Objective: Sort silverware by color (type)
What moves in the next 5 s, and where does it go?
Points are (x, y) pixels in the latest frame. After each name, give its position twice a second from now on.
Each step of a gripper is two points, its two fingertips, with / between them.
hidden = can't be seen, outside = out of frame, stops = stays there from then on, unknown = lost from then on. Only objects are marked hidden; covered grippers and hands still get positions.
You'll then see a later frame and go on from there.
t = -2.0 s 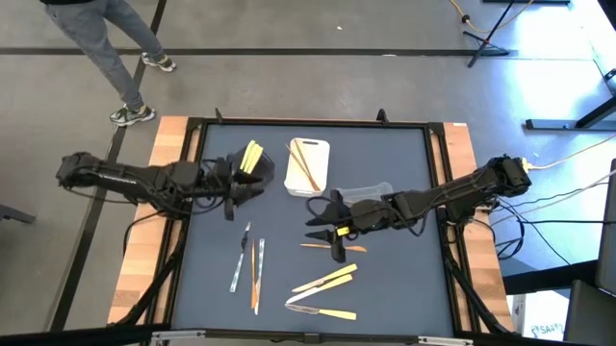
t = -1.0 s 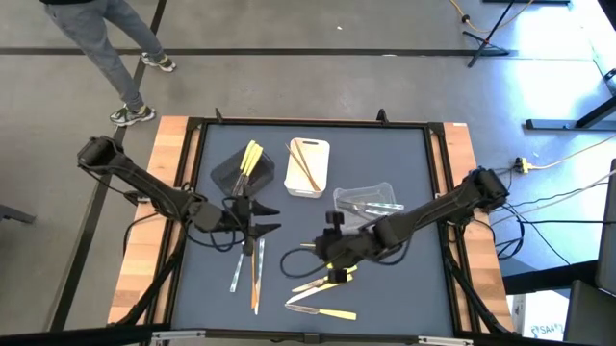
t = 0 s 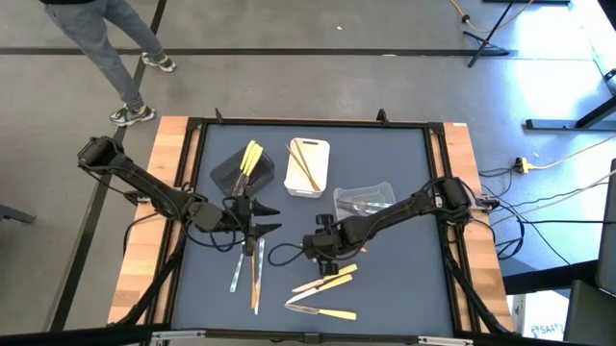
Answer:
wooden knife: (333, 247) (333, 247) (333, 247) (333, 247) (333, 245) (333, 245) (333, 245) hidden hidden (305, 167) (302, 156)
robot's left gripper: (281, 213)/(282, 225) (281, 213)/(282, 225) (281, 213)/(282, 224) (281, 213)/(282, 224) (281, 213)/(282, 225) (272, 205)/(273, 217) (267, 203)/(268, 215) (262, 200)/(262, 212) (252, 200)/(252, 211) (250, 211)/(250, 221) (250, 212)/(249, 222)
robot's right gripper: (317, 253)/(316, 245) (318, 251)/(317, 243) (319, 251)/(318, 244) (319, 250)/(319, 246) (317, 248)/(317, 248) (317, 248)/(317, 248) (313, 248)/(313, 248) (297, 251)/(297, 251) (280, 222)/(280, 222) (271, 154)/(271, 154) (279, 145)/(279, 144)

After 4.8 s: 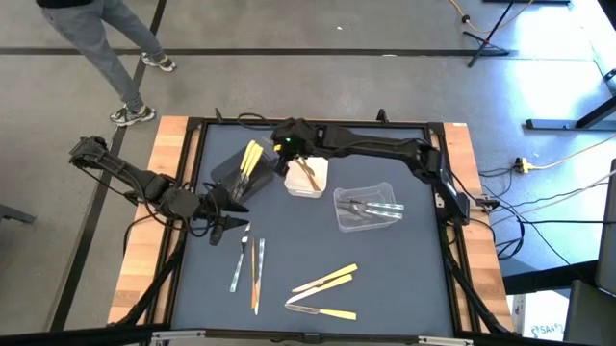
robot's left gripper: (250, 212)/(249, 222) (248, 217)/(248, 225) (236, 231)/(239, 236) (233, 240)/(237, 245) (229, 248)/(234, 252) (220, 261)/(227, 264) (223, 273)/(231, 276) (227, 282)/(236, 286) (231, 288)/(241, 292) (230, 283)/(239, 286) (230, 283)/(240, 287)
robot's right gripper: (277, 147)/(277, 147) (281, 145)/(281, 145) (285, 147)/(285, 146) (288, 152)/(288, 152) (290, 153)/(290, 152) (290, 153)/(290, 152) (288, 155)/(292, 150) (288, 154)/(292, 149) (287, 151)/(292, 146) (280, 169)/(283, 162) (278, 198)/(279, 190)

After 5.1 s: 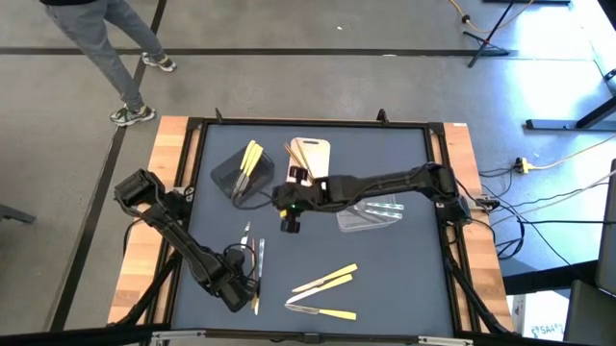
silver knife: (241, 257) (242, 257) (242, 254) (245, 249) (254, 242) (266, 235) (271, 233) (286, 202) (295, 181) stops
robot's left gripper: (230, 283)/(239, 287) (230, 283)/(238, 285) (231, 282)/(234, 283) (229, 275)/(231, 277) (234, 271)/(236, 272) (251, 265)/(252, 267) (253, 263)/(255, 264) (278, 226)/(279, 228) (293, 206)/(294, 208) stops
robot's right gripper: (277, 202)/(279, 195) (279, 225)/(280, 217) (289, 235)/(288, 226) (288, 245)/(286, 238) (276, 266)/(272, 258) (270, 264)/(266, 257) (275, 262)/(271, 255) (306, 251)/(304, 242) (315, 210)/(320, 202) (297, 202)/(302, 195) (289, 206)/(294, 199)

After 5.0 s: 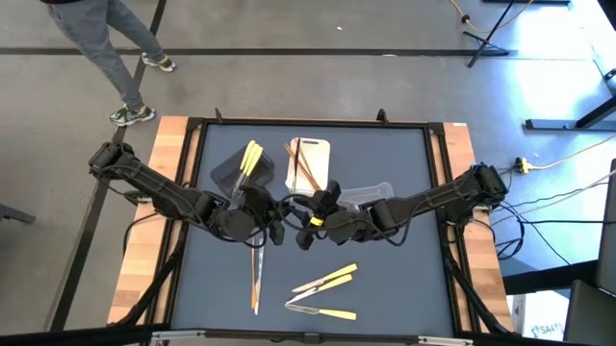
silver knife: (294, 181) (294, 184) (292, 188) (291, 189) (291, 190) (291, 190) (291, 191) (293, 194) stops
robot's left gripper: (293, 204)/(294, 206) (292, 207)/(294, 210) (290, 215)/(292, 217) (290, 214)/(291, 216) (290, 212)/(291, 215) (290, 212)/(291, 214) (290, 212)/(291, 214) (289, 216)/(290, 218) (289, 217)/(291, 219) (289, 216)/(290, 219) (290, 219)/(292, 224)

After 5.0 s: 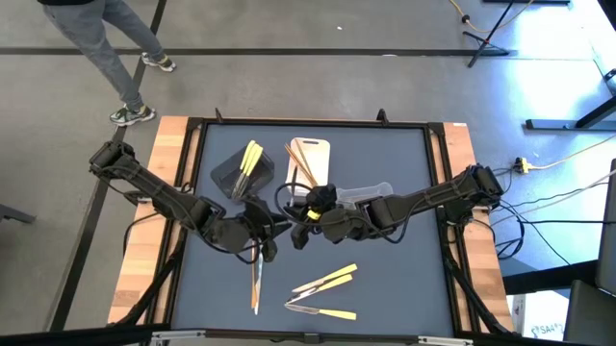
silver knife: (293, 199) hidden hidden hidden (382, 210) (378, 212) (376, 212) stops
robot's right gripper: (287, 204)/(287, 204) (310, 205)/(310, 205) (375, 210)/(375, 210) (389, 209)/(389, 208) (389, 216)/(389, 215) (382, 216)/(382, 216) stops

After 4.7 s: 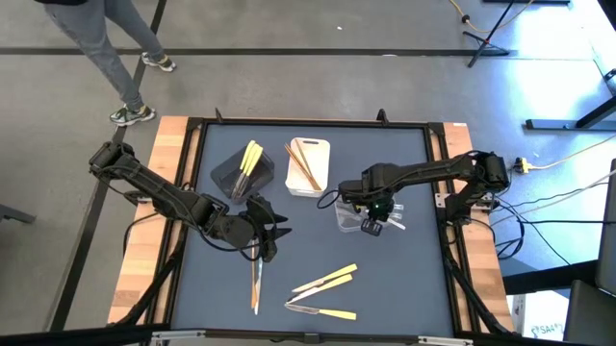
silver knife: (259, 277) (259, 277) (259, 277) (259, 277) (259, 277) (259, 277) (259, 277) (259, 277) (259, 277) (267, 271) (275, 266)
robot's left gripper: (288, 220)/(292, 229) (288, 220)/(292, 229) (288, 220)/(292, 229) (288, 222)/(292, 231) (287, 227)/(291, 235) (259, 239)/(265, 244) (257, 244)/(264, 249) (258, 251)/(266, 254) (260, 253)/(268, 257) (262, 252)/(267, 254) (268, 249)/(271, 249)
robot's right gripper: (381, 219)/(381, 218) (380, 217)/(382, 212) (380, 216)/(383, 210) (384, 210)/(387, 203) (372, 196)/(375, 190) (346, 201)/(348, 194) (327, 216)/(328, 208) stops

